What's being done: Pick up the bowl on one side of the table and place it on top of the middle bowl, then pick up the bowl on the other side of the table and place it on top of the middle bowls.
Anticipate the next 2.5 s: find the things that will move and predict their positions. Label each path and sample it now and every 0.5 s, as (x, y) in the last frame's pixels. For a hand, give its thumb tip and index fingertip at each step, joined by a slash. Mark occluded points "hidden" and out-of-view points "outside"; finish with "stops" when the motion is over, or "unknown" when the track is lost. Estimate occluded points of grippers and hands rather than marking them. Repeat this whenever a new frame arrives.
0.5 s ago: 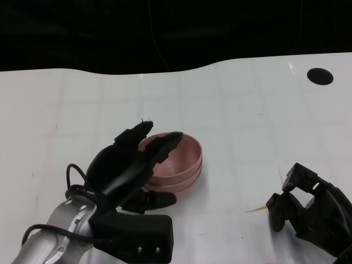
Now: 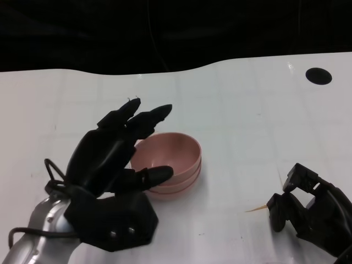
left robot hand: (173, 172)/(171, 106) (134, 141)/(128, 113) (80, 171)/(96, 163) (71, 207)/(73, 208) (67, 214)/(69, 217) (70, 213)/(72, 216)

